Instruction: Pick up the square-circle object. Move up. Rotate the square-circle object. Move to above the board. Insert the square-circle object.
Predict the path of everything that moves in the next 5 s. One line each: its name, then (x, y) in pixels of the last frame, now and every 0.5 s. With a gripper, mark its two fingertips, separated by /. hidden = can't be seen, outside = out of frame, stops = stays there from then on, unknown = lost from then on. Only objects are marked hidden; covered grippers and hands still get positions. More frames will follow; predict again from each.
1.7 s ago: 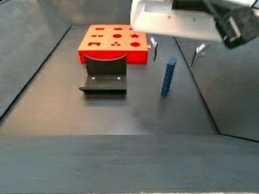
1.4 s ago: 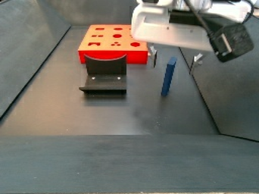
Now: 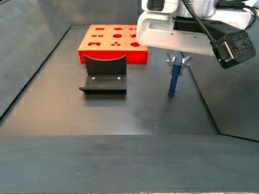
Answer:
blue two-pronged square-circle peg: (175, 77) (178, 64) (174, 43) (168, 20) (169, 10) (170, 9) (168, 21) (166, 37) (164, 50) (162, 64) (161, 66)
gripper: (168, 72)/(183, 74) (170, 59)/(185, 62) (165, 37)/(180, 40) (160, 9)/(177, 12) outside outside (162, 8)/(178, 8) (159, 32)/(173, 32) (156, 52)/(169, 52) (154, 62)/(167, 62) (146, 61)/(175, 61)

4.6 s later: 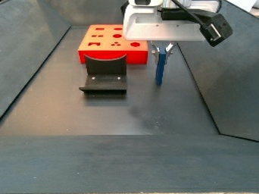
blue two-pronged square-circle peg: (161, 66) (161, 66) (161, 66) (161, 66) (161, 66) (161, 66) (161, 66) (161, 66) (161, 66) (162, 63) (163, 45)
gripper: (154, 62)/(167, 62) (146, 58)/(175, 58) (148, 38)/(181, 39) (149, 37)/(181, 42) (151, 35)/(180, 44) (155, 34)/(176, 46) (159, 33)/(171, 47) (162, 35)/(168, 49) (160, 51)/(165, 66) (160, 60)/(162, 67) (161, 40)/(163, 47)

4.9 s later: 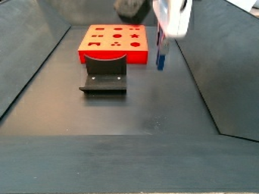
blue two-pronged square-circle peg: (162, 49) (164, 26) (166, 6) (166, 1) hidden hidden hidden hidden hidden (130, 1) (130, 6)
gripper: (160, 46)/(163, 52) (162, 22)/(165, 28) outside outside outside outside outside outside outside outside (124, 4)/(134, 5)

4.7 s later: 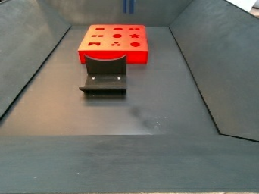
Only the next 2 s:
blue two-pronged square-circle peg: (129, 2) (131, 9) (133, 14) (134, 15) (135, 15)
gripper: outside (126, 9)/(136, 10) (128, 13)/(138, 14) (132, 15)/(142, 15) (131, 14)/(141, 15)

